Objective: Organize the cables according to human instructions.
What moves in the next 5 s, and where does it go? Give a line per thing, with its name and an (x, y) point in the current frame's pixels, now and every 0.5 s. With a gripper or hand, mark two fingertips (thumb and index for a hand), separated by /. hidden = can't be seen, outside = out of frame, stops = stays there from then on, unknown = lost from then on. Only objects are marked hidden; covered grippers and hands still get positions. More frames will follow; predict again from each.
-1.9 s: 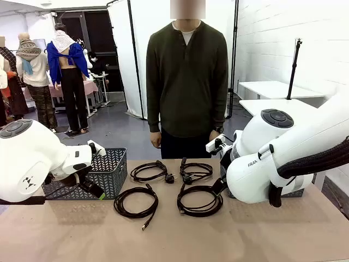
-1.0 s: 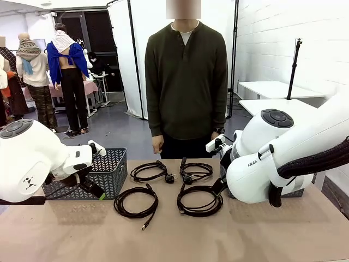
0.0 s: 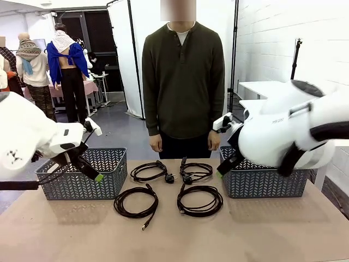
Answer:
hand on the left: (161, 149)/(159, 152) (161, 149)/(159, 152) (161, 149)/(159, 152) (161, 149)/(159, 152) (161, 149)/(159, 152) (160, 150)/(158, 152) (163, 149)/(161, 151) (167, 147)/(165, 149) (170, 146)/(168, 148) (165, 146)/(164, 148) (161, 149)/(159, 151)
hand on the right: (209, 147)/(212, 150) (209, 147)/(212, 150) (209, 147)/(212, 150) (209, 147)/(212, 150) (209, 147)/(212, 150) (209, 147)/(212, 150) (227, 143)/(235, 144) (240, 142)/(253, 142) stops
robot's left gripper: (100, 179)/(86, 166) (94, 167)/(90, 154) (90, 168)/(87, 154) stops
robot's right gripper: (235, 164)/(218, 176) (252, 154)/(242, 167) (255, 152)/(245, 165) stops

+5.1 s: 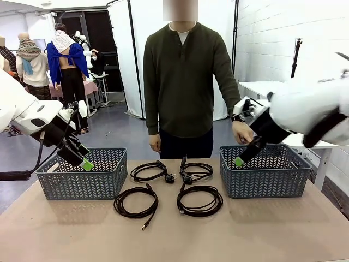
robot's right gripper: (251, 152)/(240, 164) (226, 150)/(208, 157) (212, 158)/(192, 163) (212, 158)/(191, 162) (208, 163)/(186, 166) (203, 176)/(179, 177) (199, 187)/(176, 187) (199, 188)/(176, 188) (200, 189)/(176, 189) (197, 190)/(174, 189) (194, 193)/(171, 193)

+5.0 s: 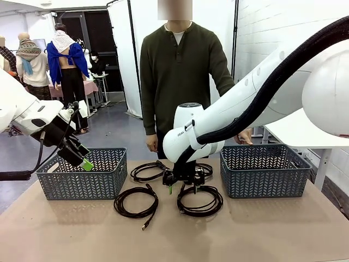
coiled black USB cable: (200, 201) (200, 201) (200, 201) (200, 201) (200, 201) (200, 201) (200, 201) (201, 200) (198, 196) (192, 181) (202, 164)
hand on the right: (239, 143)/(252, 144) (239, 143)/(252, 144) (239, 143)/(252, 144) (239, 143)/(252, 144) (239, 143)/(252, 144) (238, 143)/(252, 144) (238, 143)/(252, 144) (238, 143)/(252, 144) (238, 143)/(252, 144) (235, 143)/(248, 145) (221, 143)/(228, 145)
robot's right gripper: (194, 193)/(171, 193) (194, 198)/(171, 198) (195, 201)/(172, 201) (196, 200)/(173, 201) (196, 200)/(174, 202) (197, 201)/(174, 203) (193, 203)/(176, 205) (184, 203)/(180, 204) (180, 202)/(177, 203) (171, 187)/(168, 188) (191, 173)/(189, 174)

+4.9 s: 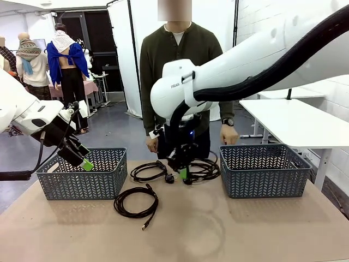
coiled black USB cable: (200, 166) (209, 152) (211, 152) (221, 146) (241, 138) (253, 136) (257, 139) (257, 140) (257, 141) (255, 143) (257, 158)
hand on the right: (224, 144)/(232, 145) (210, 142)/(213, 145) (212, 142)/(214, 145) (210, 143)/(213, 147) (209, 146)/(212, 149) stops
robot's right gripper: (185, 177)/(183, 178) (207, 163)/(206, 165) (209, 164)/(208, 166) (213, 161)/(213, 162) (243, 149)/(243, 151) (259, 145)/(260, 146) (264, 150)/(264, 152) (263, 151)/(264, 152) (262, 151)/(263, 153) (260, 154)/(261, 156) (259, 157)/(261, 159)

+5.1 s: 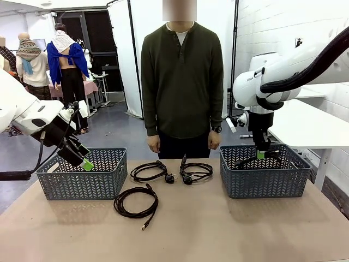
coiled black USB cable: (257, 161) (262, 175) (262, 178) stops
hand on the left: (159, 150)/(157, 152) (159, 150)/(157, 153) (159, 150)/(157, 153) (159, 150)/(157, 153) (159, 150)/(157, 153) (160, 150)/(158, 152) (160, 150)/(158, 152) (160, 150)/(158, 152) (161, 150)/(159, 152) (166, 149)/(164, 151) (167, 147)/(165, 149)
hand on the right: (208, 147)/(211, 150) (208, 147)/(211, 150) (208, 147)/(211, 150) (208, 147)/(211, 150) (208, 147)/(211, 150) (209, 146)/(212, 149) (209, 146)/(212, 148) (209, 146)/(212, 148) (211, 146)/(213, 148) (240, 139)/(251, 140) (242, 141)/(254, 142)
robot's right gripper: (259, 156)/(261, 159) (257, 150)/(262, 158) (256, 145)/(263, 155) (256, 145)/(263, 156) (255, 145)/(261, 155) (246, 140)/(244, 149) (233, 149)/(230, 162) (224, 162)/(221, 178) stops

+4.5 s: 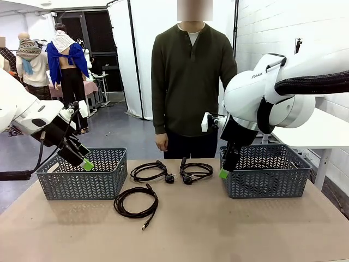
hand on the left: (166, 149)/(164, 151) (167, 147)/(165, 149) (168, 145)/(166, 147) (166, 145)/(164, 147) (161, 147)/(159, 149) (158, 147)/(157, 150) stops
robot's right gripper: (225, 161)/(222, 177) (225, 161)/(222, 177) (225, 161)/(222, 177) (225, 161)/(222, 177) (218, 154)/(208, 166) (205, 148)/(191, 156) (202, 150)/(186, 156) (200, 149)/(184, 154) (200, 149)/(184, 154) (198, 153)/(182, 157) (198, 156)/(180, 160)

